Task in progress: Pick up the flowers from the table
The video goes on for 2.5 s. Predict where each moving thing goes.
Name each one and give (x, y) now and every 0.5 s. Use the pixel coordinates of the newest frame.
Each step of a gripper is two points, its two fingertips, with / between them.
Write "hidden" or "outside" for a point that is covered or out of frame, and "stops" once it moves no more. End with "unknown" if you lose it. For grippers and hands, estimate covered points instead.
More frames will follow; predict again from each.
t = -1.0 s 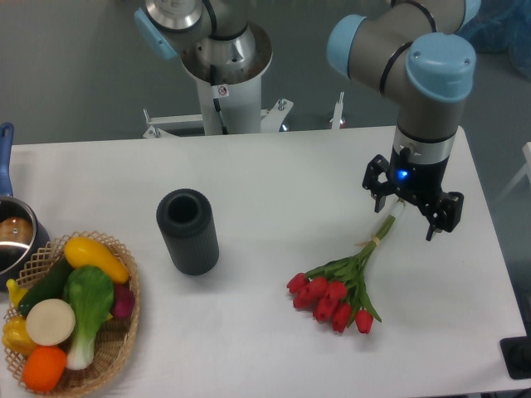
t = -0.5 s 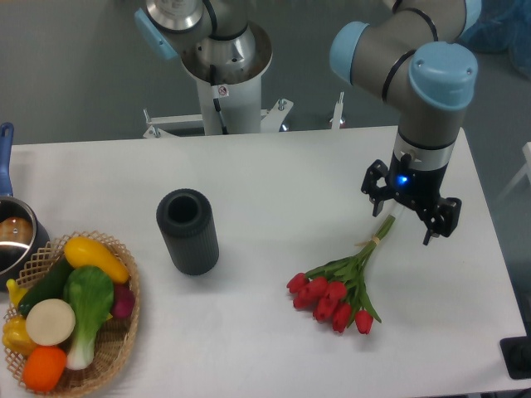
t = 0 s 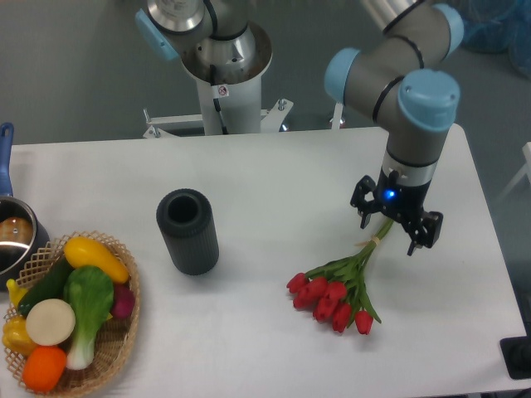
bunch of red tulips: (345, 280) (345, 280) (346, 280) (347, 279) (349, 278) (363, 267)
robot gripper: (363, 227)/(410, 255) (354, 250)/(397, 276) (345, 267)/(382, 290) (348, 269)/(373, 284) (352, 271)/(365, 279) (368, 261)/(378, 267)

